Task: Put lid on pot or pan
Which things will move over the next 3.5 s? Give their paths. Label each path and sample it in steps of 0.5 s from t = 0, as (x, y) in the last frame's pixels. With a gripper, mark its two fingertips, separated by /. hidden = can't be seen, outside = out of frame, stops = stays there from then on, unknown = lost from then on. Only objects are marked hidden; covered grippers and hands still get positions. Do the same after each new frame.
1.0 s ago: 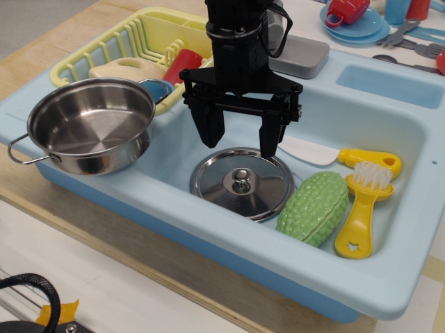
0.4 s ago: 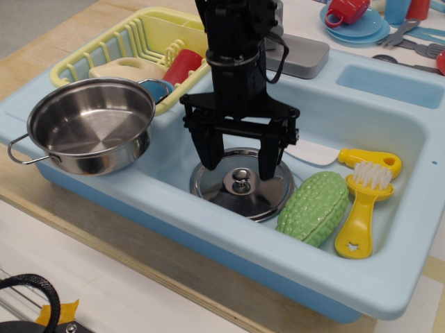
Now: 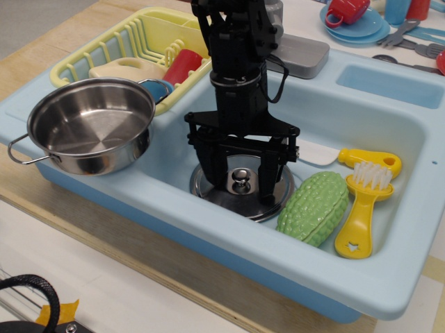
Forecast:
steel pot lid: (242, 185) (247, 185) (254, 171) (269, 119) (205, 80) (134, 89) (90, 110) (88, 118)
green toy bitter gourd: (313, 210) (314, 210) (319, 212) stops
black robot gripper: (218, 185)/(266, 196) (233, 179)/(257, 183) (243, 164)/(264, 166) (257, 112)/(280, 115) (191, 72)/(218, 74) (119, 80)/(146, 80) (74, 100)/(101, 97) (60, 107)/(105, 103)

